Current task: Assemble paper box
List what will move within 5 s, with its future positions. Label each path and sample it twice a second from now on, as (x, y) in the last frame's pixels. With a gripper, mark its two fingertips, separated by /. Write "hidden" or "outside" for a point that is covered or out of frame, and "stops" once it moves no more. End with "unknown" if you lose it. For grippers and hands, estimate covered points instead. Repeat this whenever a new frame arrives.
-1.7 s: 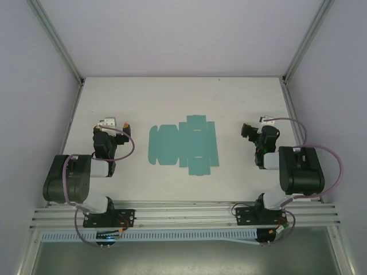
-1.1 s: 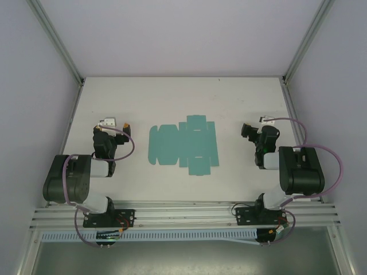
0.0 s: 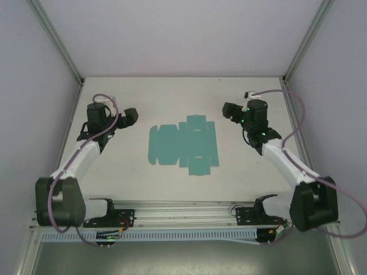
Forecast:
teal paper box: (186, 145) (184, 144) (183, 142) (184, 139) (185, 132) (185, 125) (184, 128) (182, 130) (182, 130) (183, 132) (186, 129)
robot's left gripper: (117, 115)/(134, 110) (140, 137)/(155, 131) (146, 140)/(160, 134) (148, 139)/(164, 133) (155, 111)/(168, 107) (168, 115)/(174, 112) (164, 120)/(167, 120) (161, 124)/(161, 124) (161, 127)/(161, 127) (166, 125)/(167, 125) (168, 126)/(168, 126)
robot's right gripper: (228, 103)/(243, 106) (206, 132)/(208, 133) (205, 131)/(206, 132) (205, 129)/(206, 130) (207, 128)/(208, 128) (205, 127)/(207, 128) (205, 127)/(207, 128) (202, 125)/(205, 126) (182, 131)/(183, 131) (180, 132)/(180, 132) (185, 132)/(189, 133)

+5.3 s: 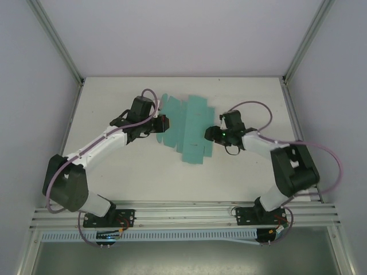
teal paper box: (188, 127) (196, 118) (196, 112) (196, 113) (189, 119) (185, 126) (184, 134) (183, 141) stops
robot's left gripper: (168, 122)/(168, 122) (171, 119)/(171, 119) (169, 115)/(169, 115) (169, 116)/(169, 116) (172, 120)/(173, 120) (171, 138)/(175, 137) (150, 146)/(166, 142) (151, 116)/(165, 110) (158, 118)/(171, 113) (158, 111)/(172, 108) (169, 121)/(178, 116)
robot's right gripper: (206, 134)/(214, 136) (217, 130)/(225, 131) (220, 128)/(226, 126) (225, 118)/(225, 118) (209, 119)/(209, 119) (204, 122)/(204, 121) (198, 120)/(198, 120) (188, 118)/(188, 118) stops

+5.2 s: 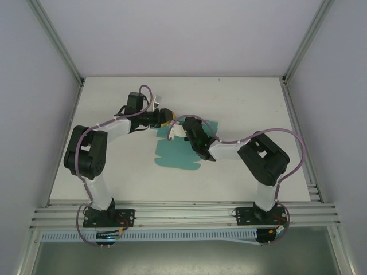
robot's left gripper: (173, 119)/(176, 116) (173, 119)/(175, 118) (144, 130)/(156, 124) (142, 135)/(153, 128) (151, 130)/(160, 125) (161, 125)/(169, 123) (156, 128)/(171, 126) (151, 130)/(169, 129) (135, 114)/(154, 117) (145, 108)/(156, 115) (138, 124)/(150, 127)
robot's right gripper: (187, 118)/(187, 118) (187, 118)/(187, 118) (193, 117)/(193, 117) (194, 116)/(194, 116) (194, 117)/(194, 117) (194, 118)/(194, 118) (197, 119)/(197, 119) (200, 118)/(200, 118) (192, 116)/(192, 116) stops

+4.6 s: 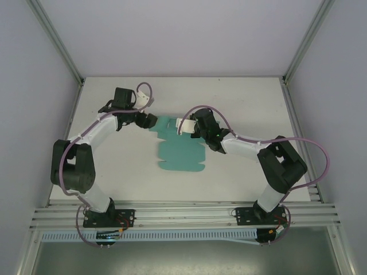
robot's left gripper: (144, 111)/(155, 118) (140, 128)/(152, 130) (150, 131)/(155, 130) (165, 130)/(167, 130) (174, 133)/(174, 133) (178, 132)/(178, 132) (178, 133)/(178, 133) (146, 122)/(159, 122) (139, 105)/(155, 108) (155, 109)/(161, 115) (159, 118)/(161, 121)

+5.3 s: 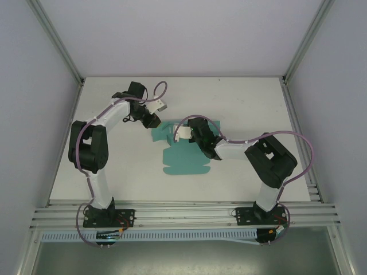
teal paper box: (186, 145) (188, 142) (188, 142) (188, 144) (189, 146) (189, 147) (190, 150) stops
robot's left gripper: (159, 122)/(160, 123) (166, 121)/(166, 121) (173, 123)/(173, 123) (162, 128)/(175, 132) (127, 117)/(143, 114) (160, 132)/(165, 133) (171, 134)/(175, 137) (173, 138)/(177, 142) (175, 133)/(180, 137) stops
robot's right gripper: (190, 120)/(190, 120) (191, 118)/(191, 117) (192, 119)/(192, 119) (194, 123)/(194, 123) (194, 123)/(194, 123) (194, 124)/(194, 124) (195, 125)/(195, 125) (195, 125)/(195, 125) (195, 126)/(195, 126) (197, 129)/(197, 129) (197, 130)/(197, 130)

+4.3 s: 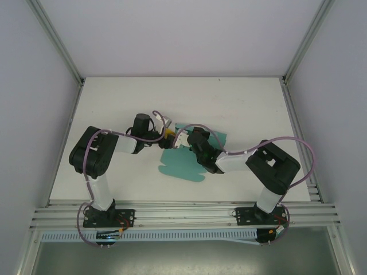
teal paper box: (190, 151) (190, 152) (191, 153) (191, 152) (190, 148) (190, 144) (194, 142) (196, 140) (197, 140) (200, 141) (201, 141)
robot's left gripper: (175, 132)/(181, 138) (177, 132)/(179, 134) (174, 130)/(180, 135) (164, 126)/(170, 130) (171, 131)/(175, 134) (175, 127)/(180, 131) (180, 125)/(183, 128) (183, 122)/(186, 125) (183, 125)/(186, 127) (184, 124)/(186, 127) (185, 124)/(190, 128)
robot's right gripper: (195, 128)/(195, 128) (198, 130)/(198, 130) (196, 130)/(196, 130) (195, 127)/(195, 127) (193, 125)/(193, 125) (195, 124)/(195, 124) (197, 122)/(197, 122) (200, 121)/(200, 121) (203, 122)/(205, 119) (210, 118)/(210, 118) (209, 120)/(209, 120)

